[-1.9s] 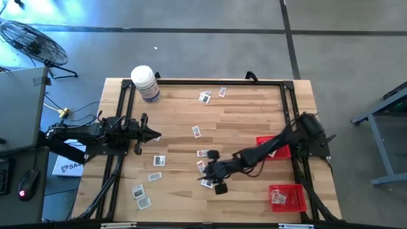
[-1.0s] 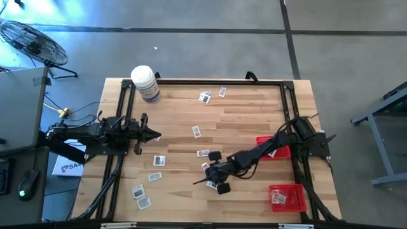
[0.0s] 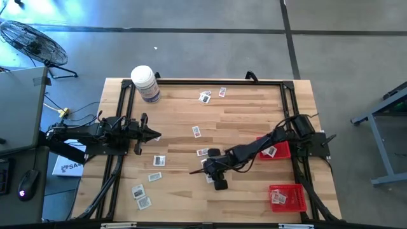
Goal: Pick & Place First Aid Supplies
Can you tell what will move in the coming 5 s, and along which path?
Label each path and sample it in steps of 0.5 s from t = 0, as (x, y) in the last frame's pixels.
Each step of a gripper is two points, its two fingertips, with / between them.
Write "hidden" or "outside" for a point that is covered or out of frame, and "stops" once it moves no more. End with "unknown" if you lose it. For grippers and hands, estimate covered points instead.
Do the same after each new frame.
wide white sachet: (211, 177) (211, 178) (211, 177) (209, 180) (212, 181) (212, 181) (211, 181) (213, 179) (212, 178) (214, 183) (215, 187)
robot's right gripper: (208, 177)/(207, 171) (205, 180)/(203, 175) (206, 178)/(204, 173) (206, 175)/(206, 174) (206, 180)/(205, 176) (208, 180)/(206, 176) (209, 177)/(208, 176) (210, 173)/(210, 173) (213, 170)/(212, 169) (213, 178)/(212, 173) (214, 184)/(212, 180)

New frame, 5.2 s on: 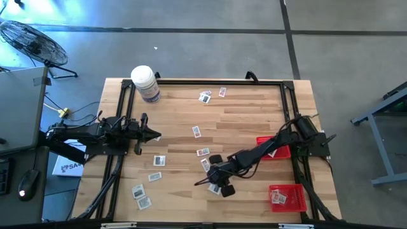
wide white sachet: (215, 188) (214, 188) (215, 186) (237, 169) (260, 151) (266, 149) (269, 150) stops
narrow white sachet: (206, 165) (206, 165) (206, 165) (206, 165) (206, 165) (206, 165) (206, 165) (207, 166) (213, 169) (218, 172) (218, 171)
robot's right gripper: (213, 184)/(212, 180) (214, 183)/(213, 180) (213, 178)/(213, 178) (237, 154)/(237, 154) (268, 143)/(268, 143) (271, 145)/(272, 143) (228, 149)/(229, 143) (205, 166)/(204, 161) (204, 170)/(203, 165) (214, 172)/(213, 166) (217, 167)/(216, 162)

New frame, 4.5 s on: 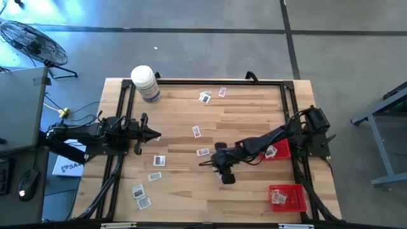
narrow white sachet: (218, 172) (218, 171) (217, 170) (221, 174) (225, 179) hidden hidden hidden (286, 198) stops
robot's right gripper: (214, 172)/(213, 166) (217, 167)/(216, 162) (216, 167)/(215, 164) (216, 165)/(216, 165) (221, 171)/(221, 171) (262, 185)/(262, 185) (282, 186)/(282, 186) (284, 191)/(285, 189) (242, 177)/(243, 173) (208, 157)/(207, 152) (208, 155)/(207, 151)

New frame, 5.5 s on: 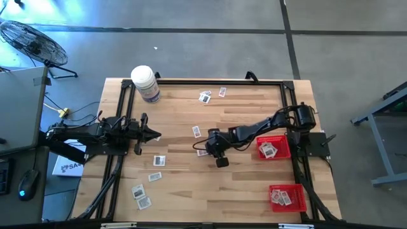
narrow white sachet: (203, 152) (202, 153) (203, 148) hidden hidden hidden hidden hidden (287, 196) stops
robot's right gripper: (209, 155)/(208, 152) (208, 153)/(208, 151) (206, 151)/(206, 151) (216, 167)/(216, 167) (258, 186)/(258, 186) (292, 195)/(292, 195) (289, 197)/(289, 197) (286, 198)/(287, 196) (260, 192)/(262, 188) (204, 148)/(204, 145) (196, 136)/(197, 134)

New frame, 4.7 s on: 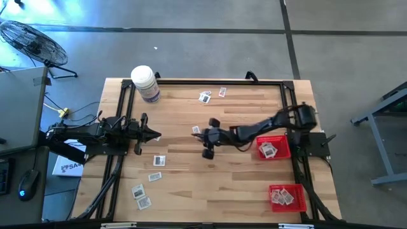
narrow white sachet: (196, 132) (197, 134) (196, 144) (197, 147) (196, 148) (193, 149) (191, 150) (191, 150) (191, 151) (198, 152) hidden
robot's left gripper: (161, 135)/(161, 135) (161, 135)/(161, 135) (161, 135)/(161, 135) (161, 135)/(161, 135) (161, 135)/(161, 135) (161, 134)/(161, 134) (159, 119)/(159, 119) (159, 118)/(159, 118) (158, 115)/(158, 115) stops
robot's right gripper: (197, 140)/(198, 137) (198, 137)/(199, 134) (198, 150)/(199, 148) (198, 156)/(197, 151) (199, 153)/(200, 147) (201, 153)/(201, 149) (200, 148)/(200, 148) (188, 151)/(189, 148) (187, 150)/(188, 145) (201, 158)/(201, 153) (195, 149)/(195, 144)

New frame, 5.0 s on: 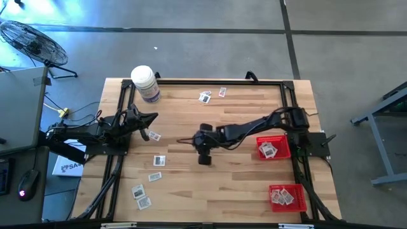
robot's right gripper: (195, 149)/(195, 144) (197, 150)/(197, 145) (194, 153)/(193, 148) (198, 154)/(197, 150) (201, 154)/(200, 150) (201, 151)/(201, 151) (198, 148)/(198, 148) (199, 150)/(199, 146) (203, 148)/(202, 146) (203, 142)/(203, 142) (204, 138)/(204, 137)

